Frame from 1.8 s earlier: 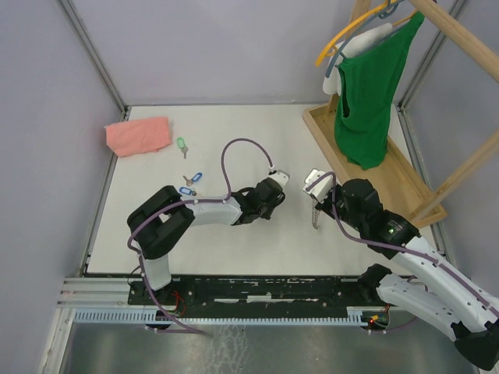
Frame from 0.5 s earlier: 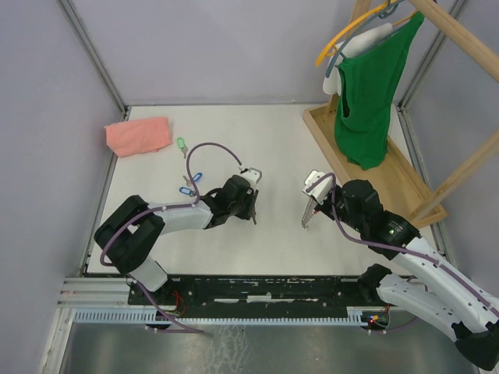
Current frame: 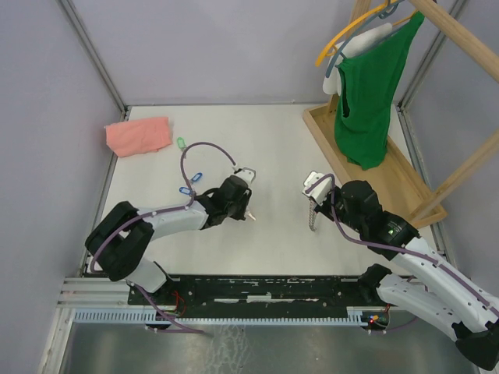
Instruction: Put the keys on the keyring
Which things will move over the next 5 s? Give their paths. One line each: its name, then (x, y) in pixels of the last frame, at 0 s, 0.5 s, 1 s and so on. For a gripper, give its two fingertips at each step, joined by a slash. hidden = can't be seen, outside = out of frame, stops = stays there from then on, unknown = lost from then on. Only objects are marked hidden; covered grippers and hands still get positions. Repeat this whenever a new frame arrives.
key with red tag: (247, 214) hidden hidden hidden (232, 213) hidden (237, 212) (237, 212) (237, 212) (238, 212) (241, 213)
robot's left gripper: (243, 209)/(243, 209) (222, 209)/(222, 209) (223, 214)/(231, 211) (215, 200)/(224, 198) (222, 215)/(231, 213) (234, 214)/(242, 213) (230, 213)/(240, 214) (232, 214)/(239, 214) (233, 213)/(241, 214) (233, 214)/(238, 214) (241, 218)/(241, 218)

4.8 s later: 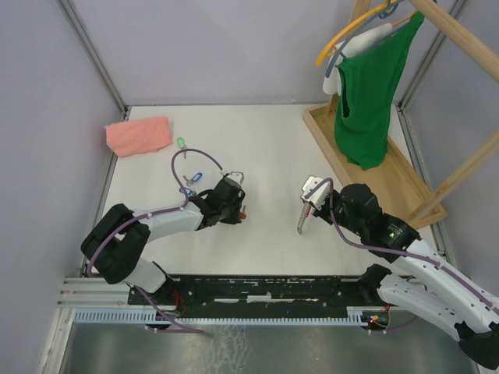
key with red tag: (241, 213) hidden hidden (247, 214) (248, 215) (249, 217) hidden hidden (251, 219) (250, 221) (244, 226)
robot's left gripper: (239, 217)/(239, 217) (255, 213)/(255, 213) (252, 210)/(258, 211) (245, 201)/(249, 202) (241, 210)/(244, 210) (253, 230)/(258, 231) (248, 211)/(254, 213) (250, 210)/(255, 214) (255, 210)/(259, 215) (255, 214)/(260, 219) (243, 218)/(248, 221)

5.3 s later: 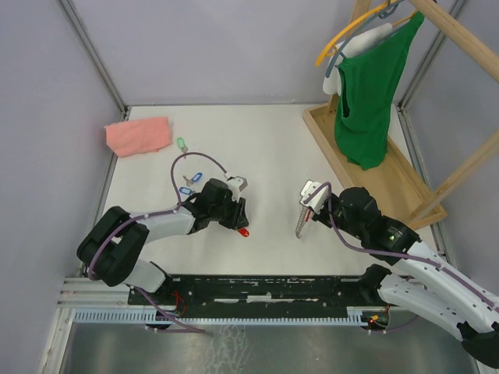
robot's left gripper: (242, 221)/(247, 223) (240, 219)/(245, 221) (237, 224)/(241, 225) (238, 224)/(241, 225) (239, 224)/(242, 225) (242, 225)/(242, 225) (239, 215)/(239, 215) (235, 215)/(237, 216) stops

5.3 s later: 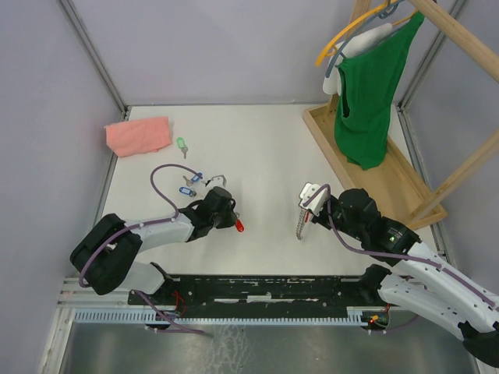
key with red tag: (238, 223) (239, 221) (239, 202) (249, 207) (258, 213) (266, 217) stops
keyring with metal coil: (302, 222) (302, 222) (296, 230) (288, 226) (280, 222) (273, 219) stops
robot's left gripper: (233, 218)/(235, 217) (235, 216)/(235, 216) (240, 197)/(240, 197) (245, 197)/(245, 197) (260, 210)/(260, 210) (268, 216)/(268, 216) stops
robot's right gripper: (309, 204)/(309, 204) (309, 204)/(309, 204) (302, 213)/(302, 213) (292, 211)/(292, 211) (285, 211)/(285, 211) (280, 212)/(280, 212) stops

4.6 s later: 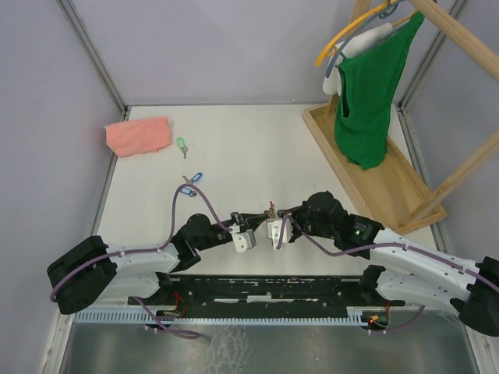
robot's left gripper: (269, 215)/(269, 215) (269, 215)/(269, 215) (269, 215)/(269, 215) (269, 215)/(269, 215) (269, 216)/(269, 216) (270, 218)/(270, 218) (271, 219)/(271, 219) (264, 216)/(264, 216) (261, 214)/(261, 214) (248, 206)/(251, 210) (251, 204)/(253, 212)
robot's right gripper: (278, 212)/(278, 212) (277, 212)/(277, 212) (277, 212)/(277, 212) (277, 212)/(277, 212) (277, 213)/(277, 213) (276, 215)/(276, 215) (276, 216)/(276, 216) (271, 216)/(271, 216) (266, 215)/(266, 215) (268, 204)/(268, 204) (267, 208)/(267, 208)

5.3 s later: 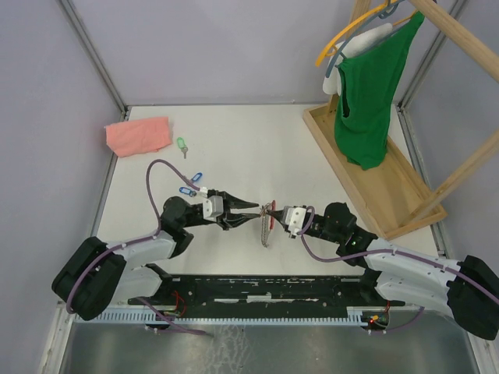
key with red tag: (264, 216) (263, 217) (264, 217) (265, 217) (264, 217) (263, 217) (259, 217) (257, 222) stops
keyring with metal coil: (267, 223) (264, 223) (265, 224) (268, 223) (268, 224) (267, 225) (264, 224) (266, 230) stops
robot's left gripper: (259, 206)/(260, 213) (265, 210)/(265, 211) (265, 210)/(265, 215) (266, 210)/(266, 214) (263, 208)/(264, 213) (263, 209)/(263, 213) (262, 210)/(262, 210) (260, 215)/(260, 215) stops
robot's right gripper: (267, 211)/(267, 211) (267, 212)/(267, 212) (267, 212)/(267, 212) (267, 212)/(267, 212) (266, 211)/(266, 211) (264, 212)/(264, 212) (265, 211)/(266, 210) (267, 209)/(268, 201) (264, 221)/(264, 212) (260, 219)/(260, 213) (260, 216)/(260, 213)

